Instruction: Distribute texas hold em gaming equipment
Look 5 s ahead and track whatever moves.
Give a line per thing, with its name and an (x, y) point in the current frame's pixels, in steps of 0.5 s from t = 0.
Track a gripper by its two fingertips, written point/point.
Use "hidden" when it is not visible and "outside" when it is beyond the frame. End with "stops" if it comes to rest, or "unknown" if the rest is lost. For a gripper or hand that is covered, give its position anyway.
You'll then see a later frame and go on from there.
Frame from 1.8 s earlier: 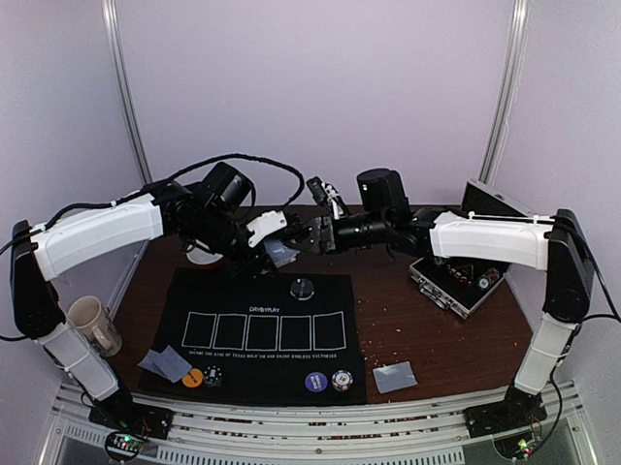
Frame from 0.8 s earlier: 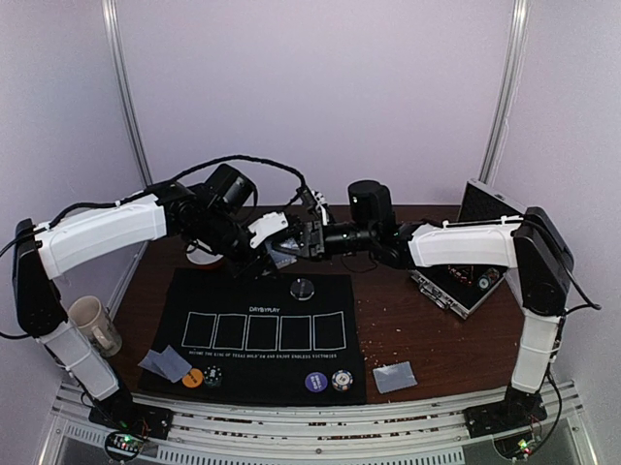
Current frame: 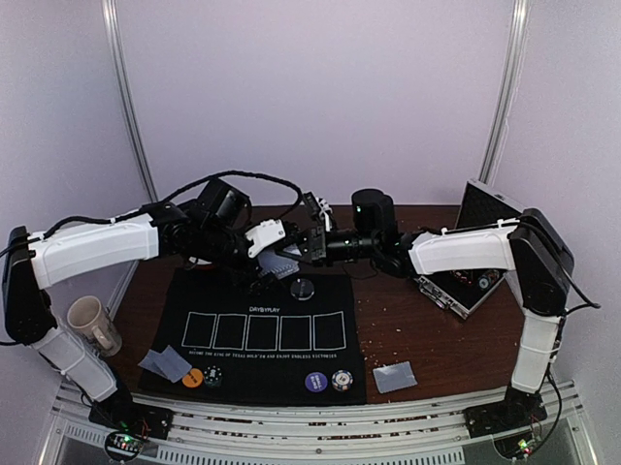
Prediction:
blue-backed playing card: (278, 261) (279, 259) (279, 258) (279, 257) (278, 256) (278, 257) (280, 257) (282, 257) (285, 255) (289, 253) (302, 249)
right gripper: (276, 243)/(278, 253) (276, 242)/(278, 252) (277, 246)/(279, 256) (276, 245)/(278, 254) (275, 244)/(277, 252) (276, 249)/(278, 254) (282, 252)/(283, 255) (288, 251)/(289, 254) (292, 249)/(293, 252) (296, 247)/(297, 250) (308, 242)/(309, 245)

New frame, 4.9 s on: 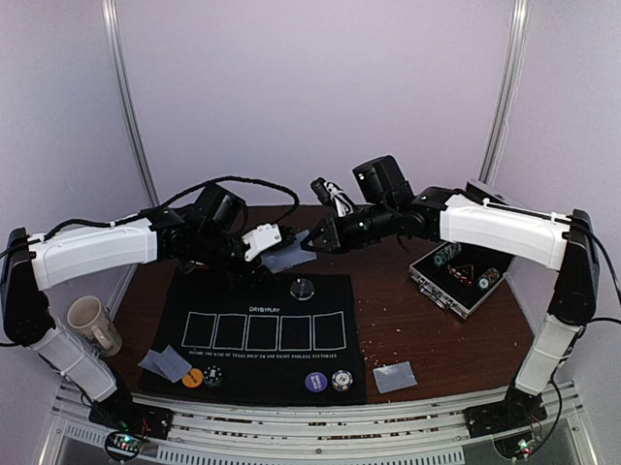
blue-backed playing card: (294, 250) (340, 244) (377, 277) (391, 361) (392, 370) stops
right gripper: (300, 243)/(301, 246) (347, 237)/(348, 240) (384, 270)/(385, 273) (397, 353)/(398, 356) (398, 354)/(405, 358) (381, 315)/(396, 320) (324, 242)/(326, 247) (291, 232)/(295, 236) (298, 243)/(299, 248) (289, 248)/(290, 252) (284, 251)/(285, 255)

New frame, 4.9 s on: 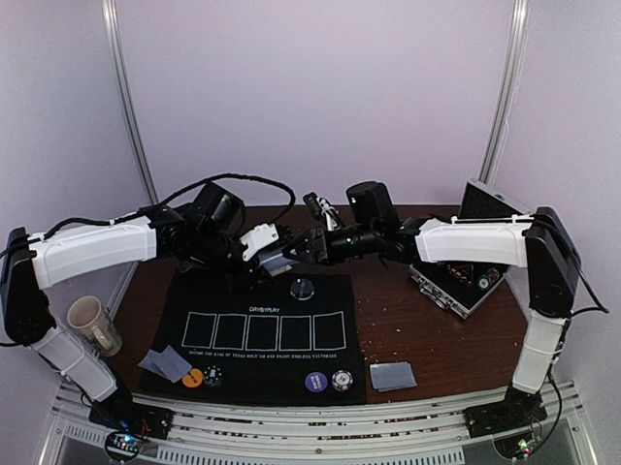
deck of blue-backed cards: (275, 262) (275, 262) (275, 262) (273, 261) (257, 249) (223, 229) (205, 224) stops
red king playing card: (278, 259) (281, 258) (286, 257) (295, 254) (295, 250) (236, 292) hidden hidden hidden hidden hidden
red queen playing card: hidden hidden hidden (275, 259) (258, 247) (224, 228) (206, 222) stops
left gripper: (276, 253)/(272, 276) (276, 253)/(272, 276) (277, 254)/(272, 277) (275, 253)/(270, 276) (257, 242)/(253, 264) (224, 223)/(218, 243) (207, 217)/(207, 242) stops
right gripper: (282, 251)/(283, 256) (289, 251)/(290, 254) (294, 251)/(295, 254) (303, 247)/(304, 250) (303, 244)/(304, 247) (243, 292)/(245, 295) (219, 329)/(220, 332) (214, 334)/(216, 337) (209, 331)/(211, 334) (210, 330)/(213, 334) (209, 329)/(215, 337)

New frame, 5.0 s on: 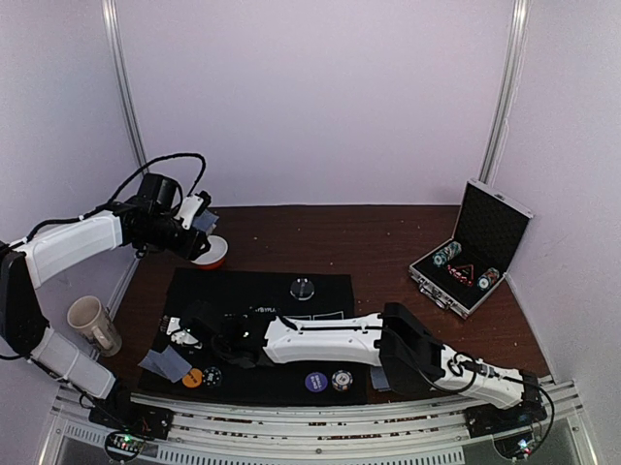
deck of blue-backed cards: (204, 224) (204, 224) (204, 224) (204, 224) (204, 224) (207, 225) (227, 230) (247, 235) (252, 246) stops
red queen playing card: (205, 222) (205, 222) (205, 222) (205, 222) (205, 222) (208, 223) (228, 227) (248, 232) (254, 243) stops
left gripper: (206, 217)/(207, 242) (207, 218)/(208, 243) (207, 218)/(208, 243) (207, 218)/(208, 243) (207, 218)/(208, 243) (209, 219)/(211, 244) (227, 223)/(229, 251) (245, 227)/(248, 257) (251, 236)/(251, 264) stops
right gripper: (209, 329)/(215, 337) (208, 328)/(217, 338) (212, 305)/(217, 308) (213, 329)/(217, 331) (210, 337)/(214, 339) (211, 334)/(215, 336) (240, 288)/(243, 292) (268, 243)/(270, 249) (267, 232)/(270, 239) (254, 236)/(256, 243) (253, 240)/(255, 245)

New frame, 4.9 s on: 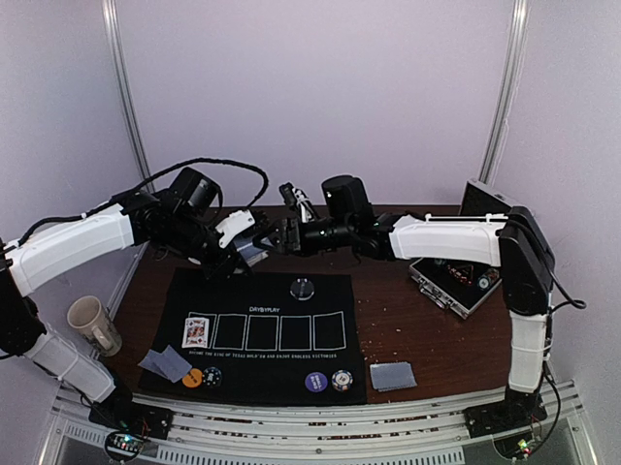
deck of blue-backed cards: (250, 250) (250, 250) (250, 250) (246, 247) (224, 235) (203, 222) stops
red queen playing card: (252, 246) (254, 243) (257, 240) (263, 233) hidden hidden (228, 327) hidden hidden hidden hidden
left gripper: (251, 240)/(249, 267) (251, 240)/(249, 267) (251, 240)/(249, 267) (248, 237)/(246, 264) (226, 225)/(226, 253) (205, 214)/(207, 241) stops
right gripper: (252, 240)/(254, 245) (262, 238)/(263, 241) (267, 233)/(268, 236) (273, 232)/(274, 235) (256, 270)/(257, 273) (238, 307)/(240, 310) (236, 325)/(238, 328) (232, 336)/(235, 339) (227, 340)/(235, 348) (222, 343)/(236, 357) (221, 344)/(236, 360)

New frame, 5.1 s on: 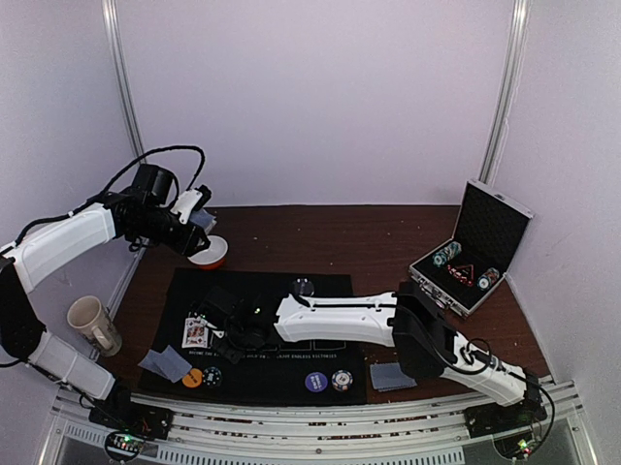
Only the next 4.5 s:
red queen playing card: hidden hidden hidden (228, 333) (242, 339) (243, 339) (240, 340) (237, 339) (234, 335) (232, 331)
right gripper: (221, 344)/(236, 360) (221, 340)/(237, 354) (228, 334)/(241, 343) (244, 329)/(249, 331) (244, 331)/(248, 332) (249, 327)/(254, 328) (258, 336)/(263, 337) (254, 346)/(259, 348) (249, 345)/(254, 347) (245, 345)/(250, 347)

